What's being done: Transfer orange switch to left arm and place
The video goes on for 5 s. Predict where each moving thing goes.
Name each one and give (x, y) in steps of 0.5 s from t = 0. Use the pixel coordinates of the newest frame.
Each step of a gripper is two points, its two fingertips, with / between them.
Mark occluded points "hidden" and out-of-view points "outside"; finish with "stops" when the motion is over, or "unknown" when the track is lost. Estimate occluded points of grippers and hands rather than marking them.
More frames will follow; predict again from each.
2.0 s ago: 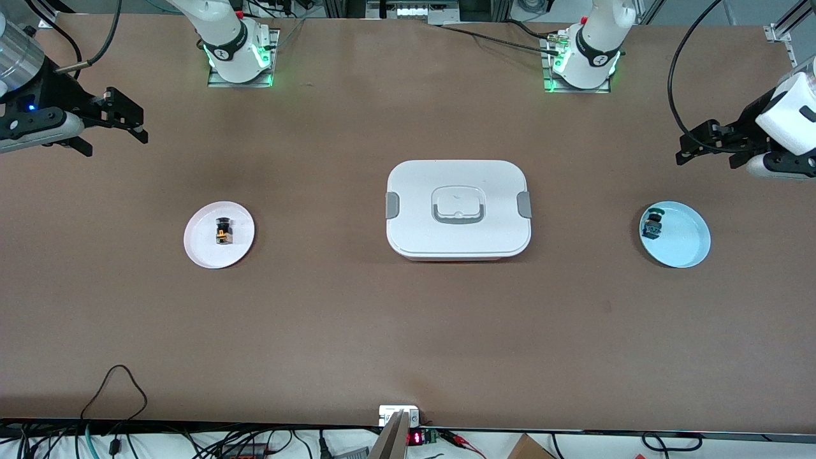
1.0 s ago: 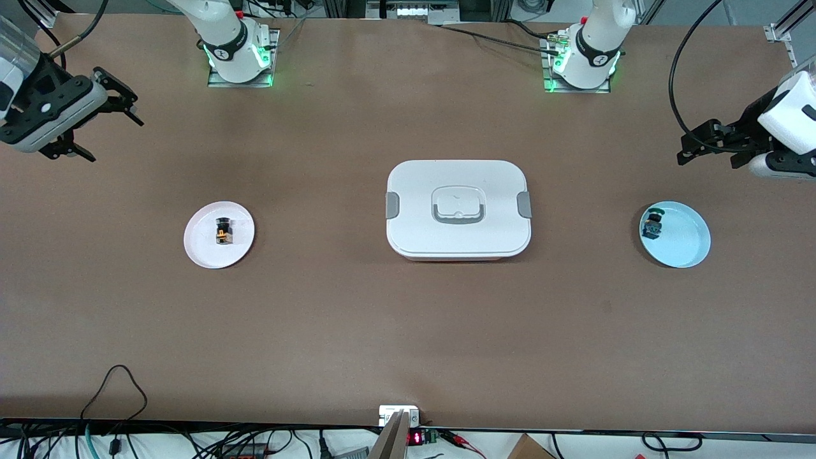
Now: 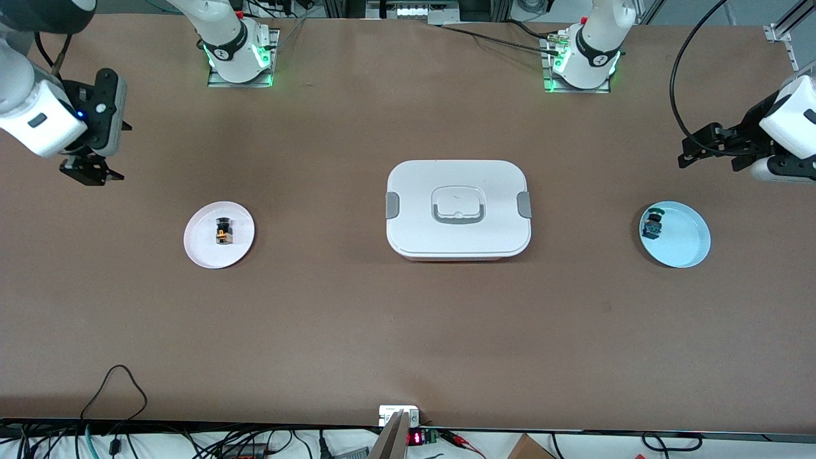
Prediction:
orange and black switch: (223, 231) (223, 231) (223, 231) (223, 231) (223, 231) (223, 231) (223, 231) (223, 231) (223, 231) (218, 231) (185, 233)
robot's right gripper: (119, 177)/(127, 132) (146, 213)/(148, 171) (177, 230)/(178, 193) (205, 231)/(204, 197) (214, 236)/(212, 204) (219, 244)/(216, 213) (221, 246)/(218, 215) (222, 247)/(219, 217) (223, 247)/(220, 218) (219, 250)/(218, 227) (184, 245)/(181, 217)

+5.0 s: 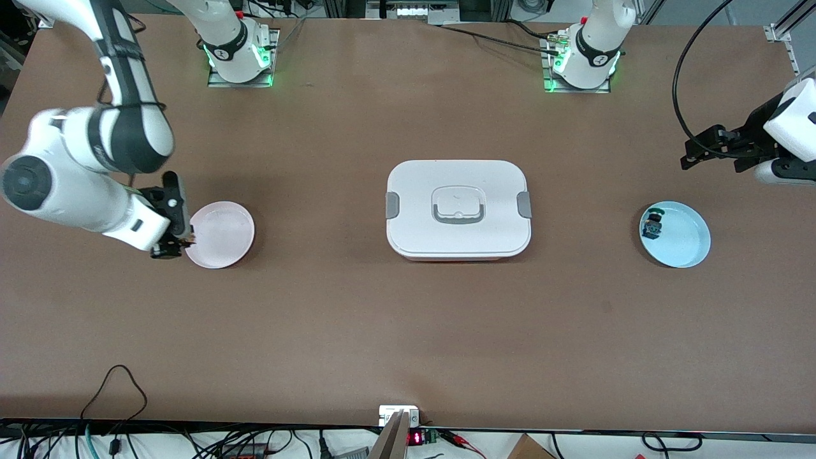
orange and black switch: (184, 233) (120, 195) (111, 189) (164, 188) (242, 193) (290, 180) (377, 176) (466, 157) (498, 149) (500, 155) (504, 154)
robot's left gripper: (684, 165)/(733, 168) (685, 165)/(733, 168) (685, 165)/(733, 168) (685, 165)/(734, 168) (684, 166)/(733, 169) (685, 166)/(733, 169) (683, 162)/(732, 165) (659, 143)/(702, 149) (617, 125)/(648, 135) (581, 151)/(587, 155) (568, 164)/(562, 174)
robot's right gripper: (182, 244)/(178, 216) (114, 208)/(110, 173) (108, 205)/(104, 170) (171, 200)/(164, 166) (251, 209)/(242, 176) (298, 197)/(287, 161) (381, 194)/(373, 156) (481, 175)/(481, 135) (501, 166)/(503, 128) (504, 174)/(506, 139) (506, 174)/(508, 138)

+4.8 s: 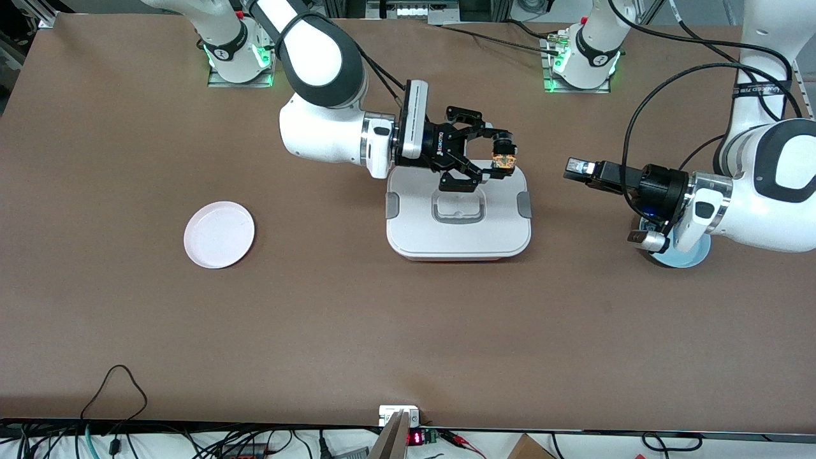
orange and black switch: (504, 154) (504, 154) (504, 154) (504, 154) (510, 152) (521, 148) (533, 142) (566, 140) (618, 157) hidden hidden
robot's left gripper: (569, 163)/(566, 170) (550, 167)/(541, 180) (519, 154)/(513, 171) (497, 146)/(495, 155) (504, 143)/(502, 151) (522, 149)/(518, 157) (526, 132)/(526, 141) (560, 127)/(566, 137) (619, 147)/(627, 158) (655, 192)/(662, 204) (678, 209)/(681, 222)
robot's right gripper: (506, 173)/(508, 138) (506, 174)/(508, 138) (506, 174)/(507, 139) (507, 174)/(508, 138) (514, 171)/(515, 135) (487, 196)/(492, 147) (380, 194)/(371, 141) (245, 170)/(231, 121) (223, 158)/(204, 108) (172, 140)/(166, 84) (82, 111)/(117, 70)

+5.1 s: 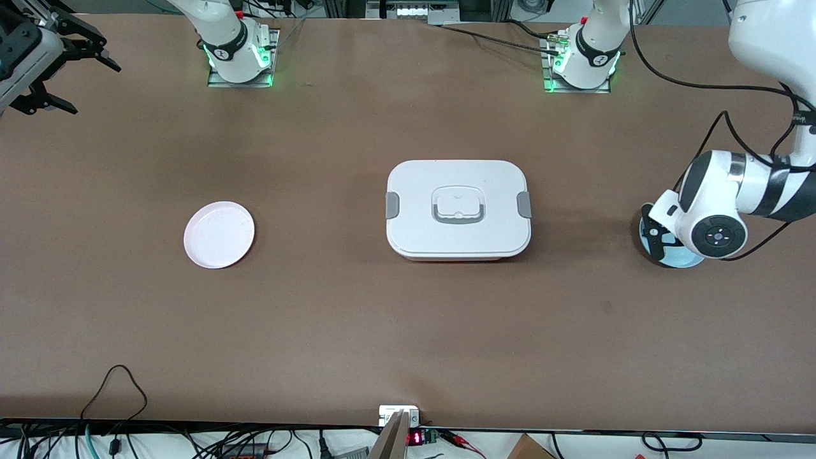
robot's left gripper: (683, 209)/(686, 222) (685, 218)/(687, 230) (689, 226)/(691, 238) (686, 227)/(688, 239) (685, 227)/(687, 239) (688, 218)/(692, 249) (682, 196)/(695, 229) (652, 191)/(676, 218) (639, 203)/(682, 214) (681, 183)/(729, 183) (677, 185)/(725, 189)
robot's right gripper: (77, 109)/(116, 70) (52, 112)/(103, 81) (68, 122)/(122, 98) (85, 152)/(141, 145) (91, 177)/(144, 171) (102, 184)/(153, 177) (109, 181)/(159, 175) stops

